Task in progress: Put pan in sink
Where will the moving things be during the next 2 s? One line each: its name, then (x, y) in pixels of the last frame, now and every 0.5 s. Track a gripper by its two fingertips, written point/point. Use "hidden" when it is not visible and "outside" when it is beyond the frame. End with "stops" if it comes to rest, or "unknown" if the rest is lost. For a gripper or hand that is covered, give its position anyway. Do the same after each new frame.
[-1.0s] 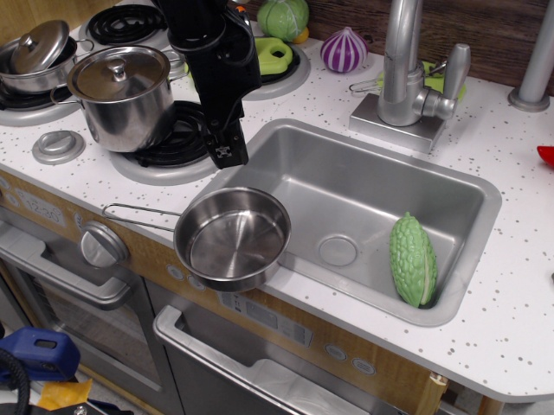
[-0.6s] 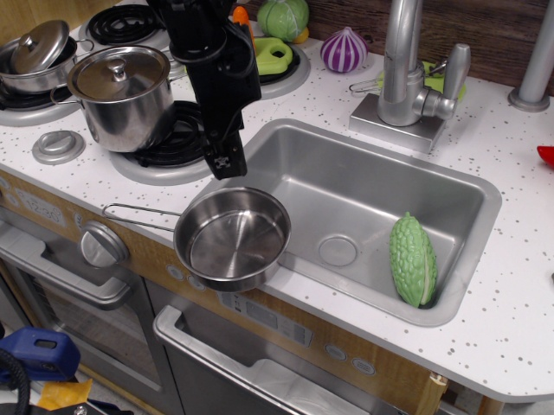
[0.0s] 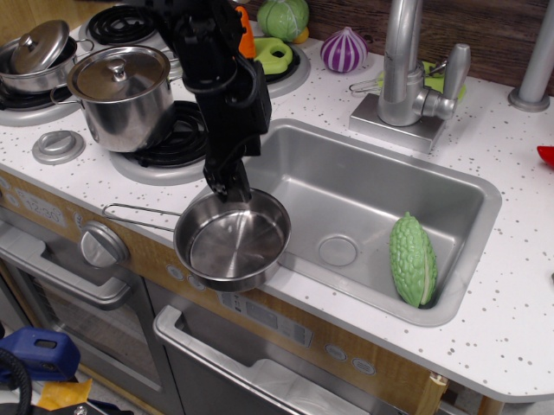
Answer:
small steel pan with wire handle: (230, 238) (230, 238) (229, 236) (264, 214) (322, 180)
black robot gripper: (236, 201)/(251, 156) (231, 226)/(247, 184) (229, 222)/(240, 201) (264, 191)/(270, 182) (318, 156)/(322, 147)

